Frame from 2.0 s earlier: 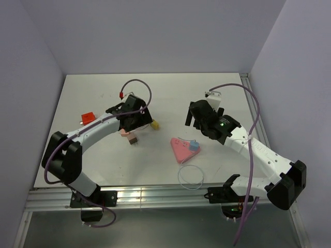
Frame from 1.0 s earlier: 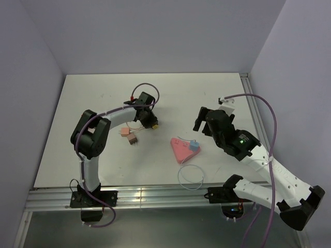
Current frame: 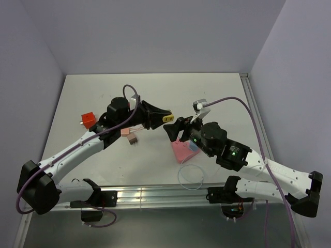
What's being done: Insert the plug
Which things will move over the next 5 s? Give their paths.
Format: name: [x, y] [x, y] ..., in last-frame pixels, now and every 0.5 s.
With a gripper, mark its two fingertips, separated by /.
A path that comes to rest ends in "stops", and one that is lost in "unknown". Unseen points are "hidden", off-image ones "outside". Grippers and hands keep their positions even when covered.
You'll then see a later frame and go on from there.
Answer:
yellow plug adapter: [168, 118] [167, 117] [166, 117] [165, 116] [179, 115] [194, 117] [195, 120] [190, 121] [188, 129] [185, 134] [184, 133]
robot's left gripper: [170, 118]/[170, 113] [169, 119]/[169, 113] [169, 118]/[169, 113] [168, 117]/[168, 112] [158, 124]/[160, 107] [156, 153]/[167, 145] [168, 157]/[178, 149] [176, 156]/[181, 150] [179, 152]/[182, 149] [177, 151]/[180, 148] [180, 150]/[183, 147]
robot's right gripper: [164, 125]/[178, 121] [161, 121]/[172, 118] [159, 119]/[171, 117] [159, 117]/[168, 116] [172, 121]/[181, 120] [197, 117]/[205, 119] [194, 123]/[202, 124] [188, 118]/[196, 119] [185, 131]/[193, 132] [182, 133]/[190, 136] [178, 135]/[186, 138]

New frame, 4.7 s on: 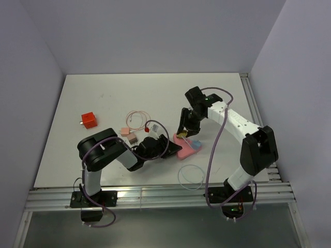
robot's right gripper: [178, 134]/[186, 136] [180, 131]/[187, 134] [182, 132]/[190, 135] [181, 134]/[188, 138] [181, 134]/[188, 138] [181, 133]/[189, 136] [182, 132]/[189, 136] [180, 133]/[188, 136] [178, 135]/[186, 137] [175, 142]/[183, 144] [177, 138]/[184, 141]

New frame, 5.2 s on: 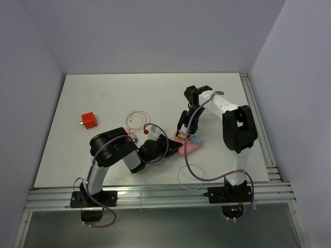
yellow plug adapter: [182, 134] [184, 132] [184, 132] [182, 134] [182, 135] [184, 142] [183, 141] [186, 141] [191, 129] stops
pink triangular power strip: [188, 144] [189, 142] [189, 142] [189, 145] [189, 147] [190, 153] [190, 153] [193, 152] [196, 142] stops
blue charger plug: [197, 140] [198, 137] [198, 137] [198, 138] [198, 140] [199, 147] [200, 148] [203, 149] [205, 139] stops
robot's left gripper: [179, 148]/[181, 146] [180, 146]/[183, 144] [181, 146]/[183, 144] [181, 148]/[183, 146] [181, 151]/[183, 149] [182, 157]/[184, 155] [181, 157]/[184, 155] [183, 155]/[186, 153] [181, 140]/[193, 136] [145, 150]/[160, 146] [98, 141]/[111, 128]
robot's right gripper: [177, 136]/[184, 140] [178, 133]/[185, 137] [179, 132]/[186, 135] [177, 135]/[185, 136] [178, 136]/[185, 138] [178, 145]/[186, 146] [178, 146]/[186, 147] [173, 113]/[189, 115] [205, 110]/[222, 114] [195, 120]/[212, 123] [185, 126]/[200, 126]

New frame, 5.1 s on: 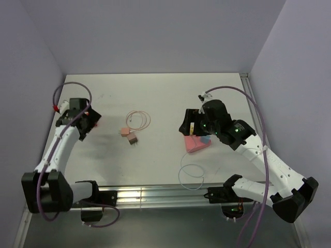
blue charger plug: [205, 138] [205, 138] [205, 138] [205, 138] [201, 139] hidden hidden hidden [198, 139] hidden [198, 139]
red cube socket: [89, 120] [89, 120] [92, 120] [114, 140] [128, 153] stops
salmon charger plug: [125, 132] [125, 132] [125, 132] [129, 131] [129, 131] [129, 131] [129, 131] [129, 131] [129, 131] [136, 121] [157, 110]
coiled pink cable: [138, 120] [138, 120] [138, 120] [138, 119] [138, 119] [138, 119] [138, 119] [138, 119] [138, 119] [140, 114] [157, 107]
light blue cable: [191, 165] [191, 165] [191, 165] [191, 165] [177, 163] [159, 154] stops
robot's left gripper: [86, 134]/[97, 120] [77, 122]/[90, 111] [85, 118]/[95, 111] [110, 133]/[116, 128] [111, 143]/[122, 131] [103, 128]/[116, 118] [121, 122]/[134, 120] [140, 118]/[148, 119] [140, 118]/[145, 119] [144, 106]/[144, 106] [158, 94]/[158, 94]
robot's right gripper: [180, 129]/[194, 129] [172, 134]/[186, 132] [170, 134]/[184, 132] [167, 136]/[180, 134] [144, 142]/[157, 137] [144, 133]/[160, 129] [172, 150]/[188, 146] [177, 152]/[193, 148] [179, 154]/[195, 150] [169, 143]/[186, 139] [162, 131]/[178, 123]

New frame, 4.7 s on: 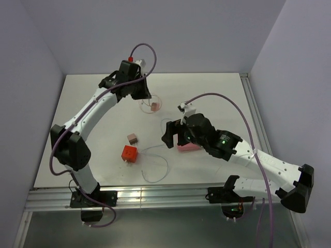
salmon charger plug: [154, 107] [160, 113] [161, 123] [163, 129] [164, 128] [163, 126] [167, 122] [170, 123] [170, 126] [170, 127] [168, 132]
coiled pink cable: [150, 103] [163, 111] [165, 115] [166, 118] [165, 120] [165, 124] [167, 129] [169, 129] [169, 128] [169, 129] [168, 131]
light blue cable: [159, 152] [159, 152] [159, 152] [159, 152] [159, 152] [159, 152] [159, 152] [159, 152] [159, 152] [161, 153] [166, 155]
robot's left gripper: [150, 97]/[150, 97] [162, 97]/[162, 97] [168, 104]/[168, 104] [169, 106]/[169, 106] [169, 108]/[169, 108] [161, 108]/[171, 107] [121, 141]/[135, 134] [122, 155]/[138, 148] [120, 158]/[137, 153] [132, 153]/[143, 151] [148, 153]/[159, 154]
robot's right gripper: [163, 138]/[178, 132] [162, 132]/[176, 121] [162, 137]/[173, 121] [160, 138]/[169, 122] [158, 133]/[165, 120] [158, 130]/[163, 121] [162, 118]/[170, 116] [166, 117]/[174, 116] [167, 122]/[174, 120] [166, 123]/[173, 121] [167, 126]/[174, 124]

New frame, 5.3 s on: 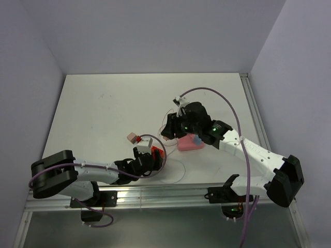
red cube socket: [157, 153] [158, 156] [158, 157] [158, 157] [158, 157] [155, 161] [149, 166] [146, 168] hidden hidden hidden
salmon charger plug: [166, 136] [162, 141] hidden hidden hidden hidden hidden hidden hidden [151, 166] hidden
coiled pink cable: [168, 132] [169, 137] [171, 140] [172, 138] [172, 138] [171, 139] [170, 140] [168, 141] [168, 141] [170, 142] [172, 142]
robot's left gripper: [149, 157]/[162, 159] [141, 169]/[157, 168] [134, 167]/[142, 162] [131, 167]/[141, 161] [130, 166]/[138, 161] [129, 167]/[138, 161] [126, 164]/[135, 158] [124, 163]/[131, 157] [116, 161]/[123, 153] [125, 170]/[138, 164] [141, 169]/[157, 173]
robot's right gripper: [162, 133]/[169, 130] [155, 141]/[162, 137] [151, 150]/[158, 145] [149, 148]/[156, 143] [150, 150]/[157, 144] [151, 150]/[159, 145] [147, 158]/[156, 155] [140, 162]/[150, 160] [143, 165]/[152, 163] [152, 160]/[161, 159] [160, 163]/[168, 160]

